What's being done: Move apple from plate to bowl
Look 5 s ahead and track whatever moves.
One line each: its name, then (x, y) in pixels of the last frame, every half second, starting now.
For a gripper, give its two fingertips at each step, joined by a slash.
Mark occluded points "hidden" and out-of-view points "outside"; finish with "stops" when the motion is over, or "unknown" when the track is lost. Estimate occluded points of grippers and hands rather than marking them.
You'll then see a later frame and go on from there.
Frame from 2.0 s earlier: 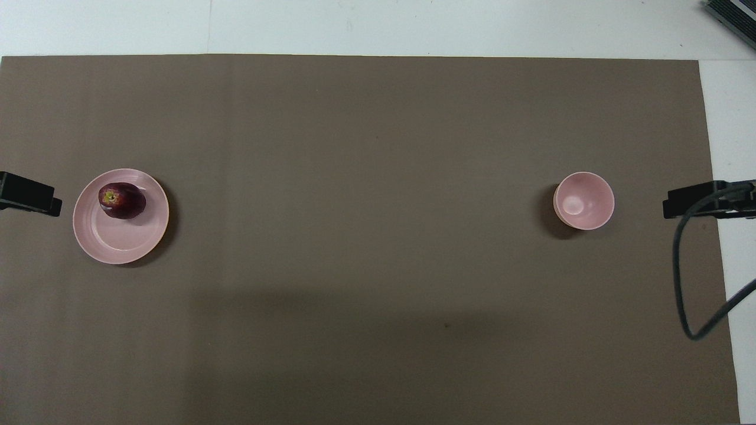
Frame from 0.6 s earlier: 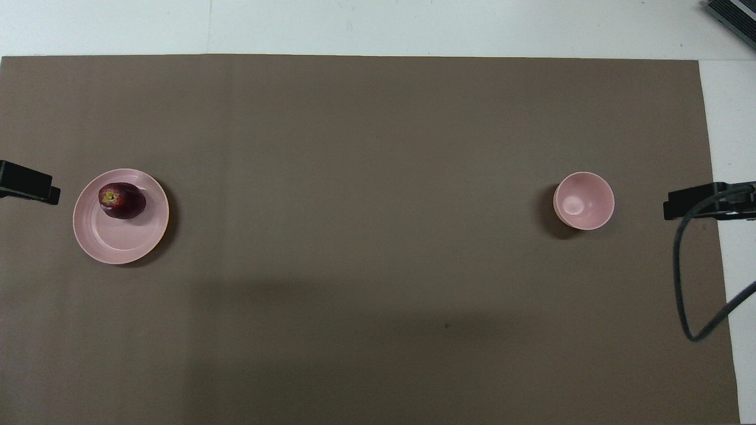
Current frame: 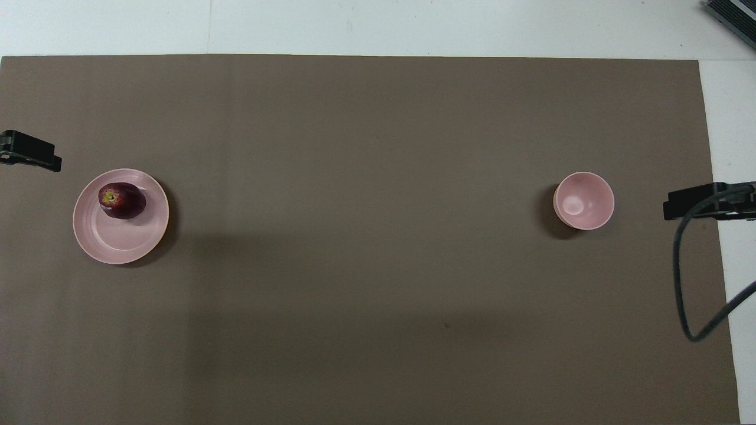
dark red apple: (122, 201) (122, 201) (122, 201) (122, 201) (121, 202) (119, 203) (119, 203) (119, 203) (118, 202) (100, 191) (66, 174)
robot's left gripper: (55, 163)/outside (92, 152)/(40, 154) (121, 165)/(75, 166) (132, 181)/(89, 181) (138, 190)/(96, 190) (137, 193)/(107, 194) (137, 194)/(108, 194) (141, 196)/(101, 197) (139, 204)/(106, 206) (126, 192)/(90, 193) (89, 167)/(48, 169)
robot's right gripper: (742, 212)/(667, 211) (743, 212)/(668, 211) (743, 213)/(668, 211) (744, 213)/(668, 211) (744, 213)/(669, 211) (744, 213)/(669, 211) (746, 213)/(671, 211) (746, 213)/(671, 211) (746, 213)/(671, 211) (747, 213)/(672, 211) (727, 216)/(656, 213)

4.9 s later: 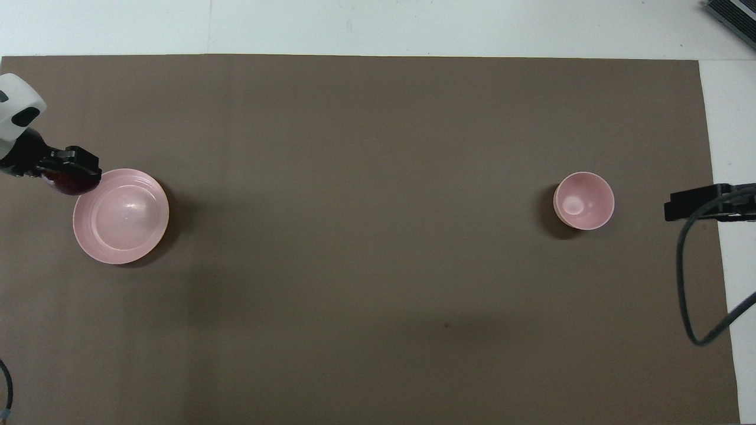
dark red apple: (72, 176) (52, 170) (88, 192) (107, 208) (109, 217) (151, 225) (240, 235) (327, 238) (384, 231) (423, 235) (456, 244)
robot's left gripper: (96, 174)/(56, 175) (78, 168)/(34, 169) (129, 186)/(89, 190) (131, 204)/(89, 208) (136, 215)/(94, 222) (169, 215)/(131, 236) (267, 223)/(234, 249) (357, 228)/(329, 258) (405, 214)/(382, 251) (457, 217)/(433, 258) (479, 224)/(455, 265)
robot's right gripper: (743, 214)/(668, 212) (680, 223)/(624, 215) (609, 220)/(570, 190) (577, 215)/(549, 169) (574, 215)/(546, 170) (568, 205)/(540, 173) (553, 195)/(534, 183) (547, 211)/(533, 212) (549, 228)/(542, 242) (528, 241)/(520, 256) (507, 245)/(501, 253)

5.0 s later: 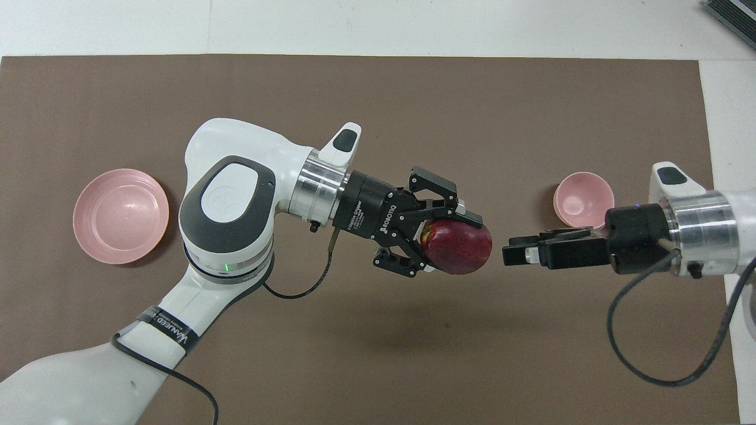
dark red apple: (456, 244) (472, 255) (483, 260) (487, 260) (488, 260) (489, 260) (489, 260) (517, 254) (555, 242) (590, 216) (604, 189)
robot's left gripper: (479, 224)/(455, 265) (503, 241)/(476, 282) (507, 239)/(483, 282) (511, 238)/(487, 281) (512, 238)/(489, 281) (514, 236)/(490, 281) (511, 224)/(483, 280) (435, 203)/(409, 254) (378, 208)/(347, 247) (321, 212)/(282, 239) (276, 191)/(230, 210)
robot's right gripper: (507, 245)/(501, 253) (486, 229)/(472, 236) (484, 235)/(470, 243) (483, 243)/(470, 251) (482, 244)/(470, 251) (484, 244)/(472, 251) (483, 245)/(471, 251) (493, 246)/(478, 253) (558, 230)/(533, 240) (605, 204)/(571, 219) (621, 167)/(586, 193)

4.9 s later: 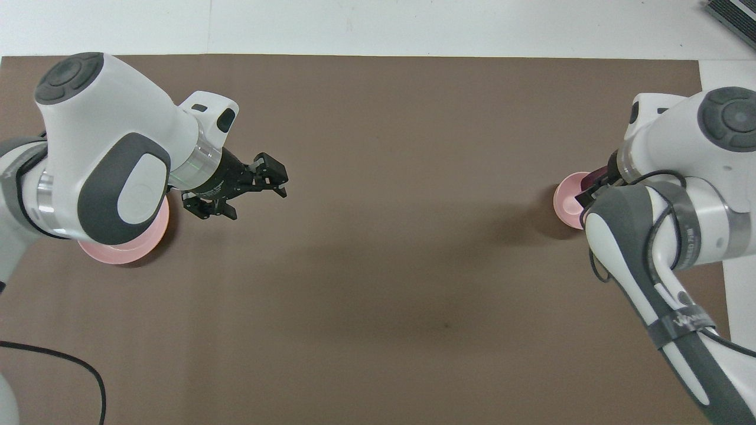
dark red apple: (605, 189) (602, 187) (597, 188) (592, 191) (590, 196) (588, 199) stops
robot's left gripper: (282, 192)/(237, 213) (231, 188)/(178, 190) (177, 194)/(125, 189) (112, 209)/(56, 199) (73, 229)/(15, 209) (64, 226)/outside (50, 226)/outside (43, 227)/outside stops
robot's right gripper: (621, 171)/(585, 196) (617, 161)/(587, 192) (607, 163)/(580, 193) (602, 171)/(576, 200) (603, 175)/(577, 204) (604, 178)/(578, 206) (605, 178)/(578, 206) (607, 176)/(576, 208) (607, 173)/(577, 205) (617, 168)/(581, 199) (651, 160)/(602, 187)

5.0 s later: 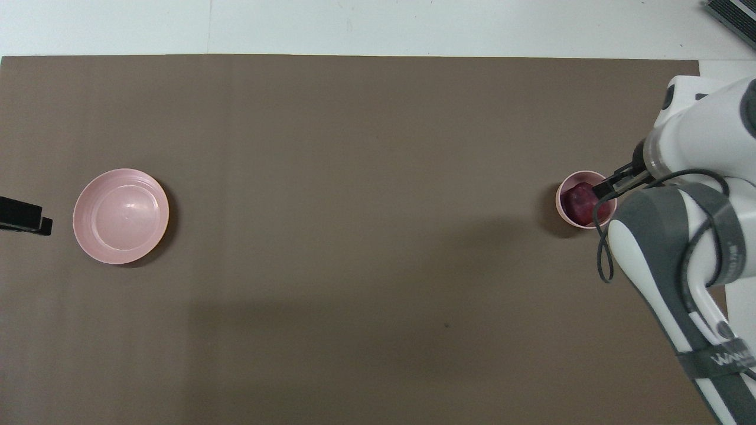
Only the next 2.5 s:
robot's right gripper: (651, 160)/(603, 187) (697, 197)/(632, 204) outside/(708, 219) outside/(702, 229) stops

